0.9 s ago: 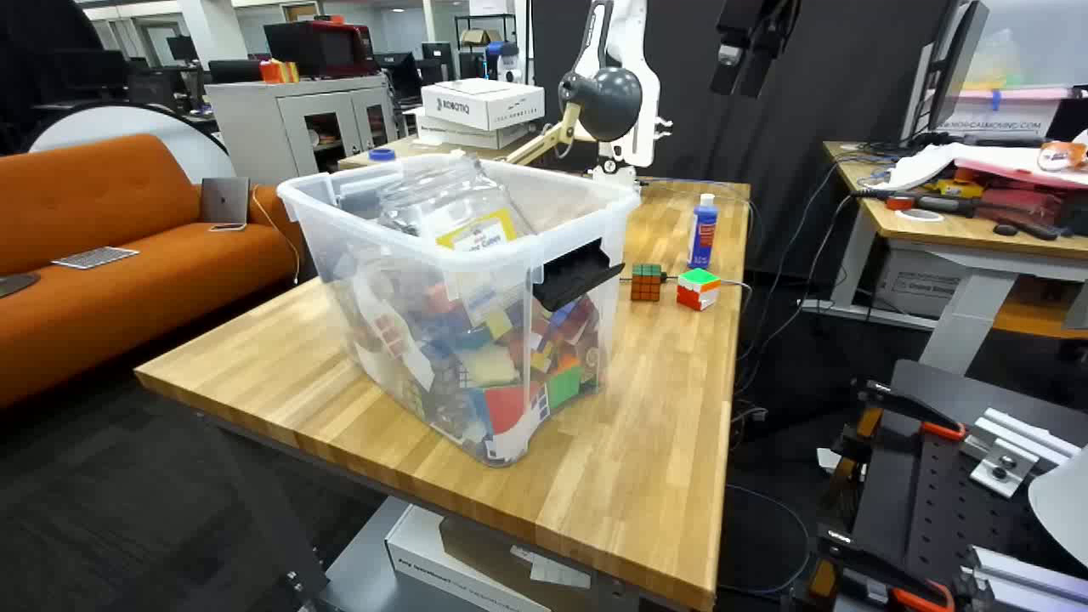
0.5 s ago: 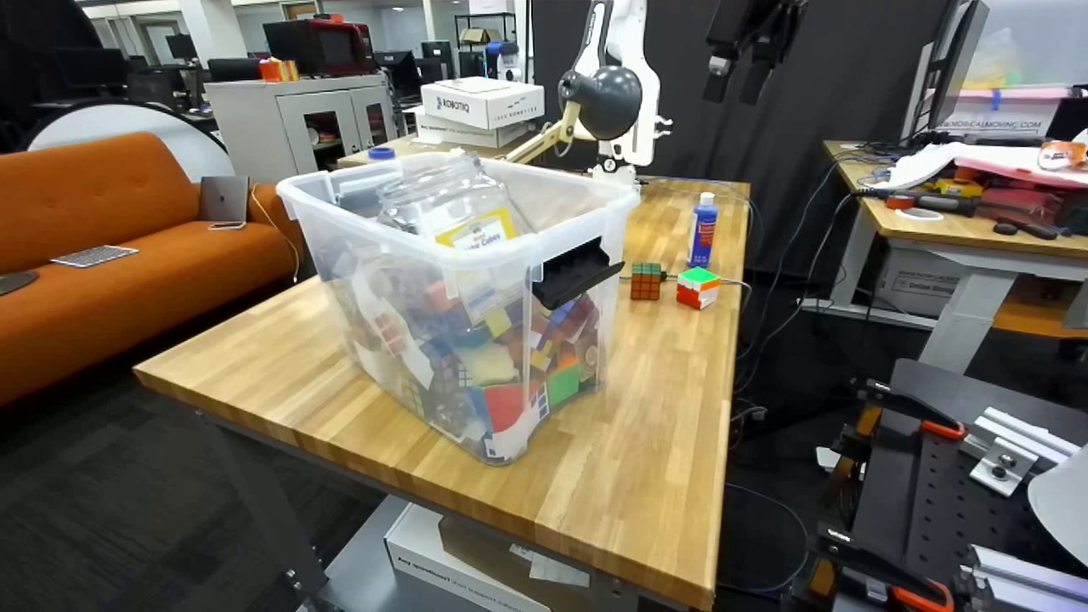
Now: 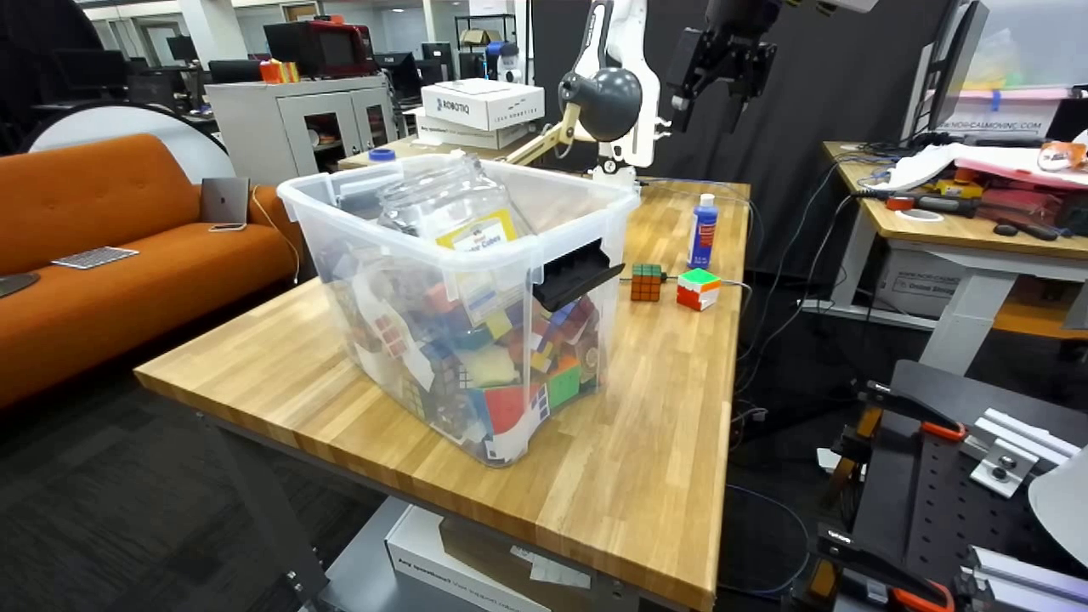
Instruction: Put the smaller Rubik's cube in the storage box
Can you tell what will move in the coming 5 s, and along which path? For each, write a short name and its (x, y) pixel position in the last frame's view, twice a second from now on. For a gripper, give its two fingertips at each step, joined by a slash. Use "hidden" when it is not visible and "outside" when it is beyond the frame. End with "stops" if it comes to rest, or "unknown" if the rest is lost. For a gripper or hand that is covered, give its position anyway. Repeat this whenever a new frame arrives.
gripper: (723, 128)/(681, 129) (721, 126)/(678, 127) (705, 133)/(655, 130) (693, 182)/(643, 182) (693, 175)/(643, 174) (680, 182)/(631, 178) (666, 212)/(620, 210) (660, 226)/(616, 224) (664, 229)/(619, 228) (679, 260)/(635, 258) (674, 277)/(630, 276)

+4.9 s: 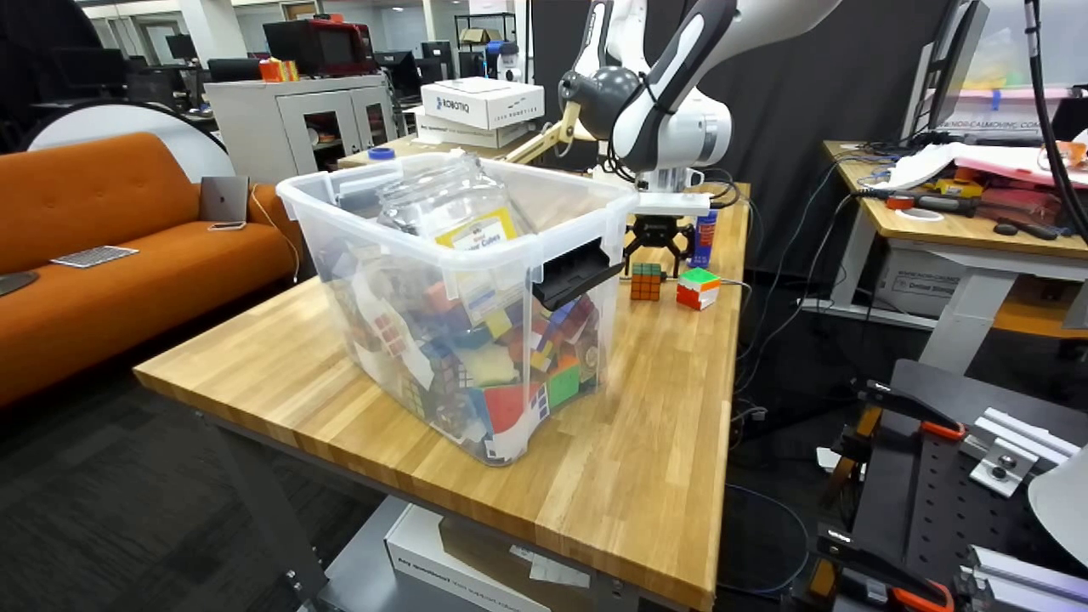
black-edged Rubik's cube: (646, 282) (645, 282) (634, 272) (611, 206) (588, 141) (566, 99) (561, 161) (565, 214) (564, 226) hidden hidden
gripper: (673, 276)/(630, 274) (671, 280)/(632, 278) (648, 266)/(626, 265) (641, 214)/(619, 212) (635, 124)/(610, 120) (575, 81)/(550, 74) (574, 154)/(556, 154) (574, 212)/(558, 215) (574, 215)/(554, 220) (581, 200)/(550, 205) (625, 138)/(592, 134)

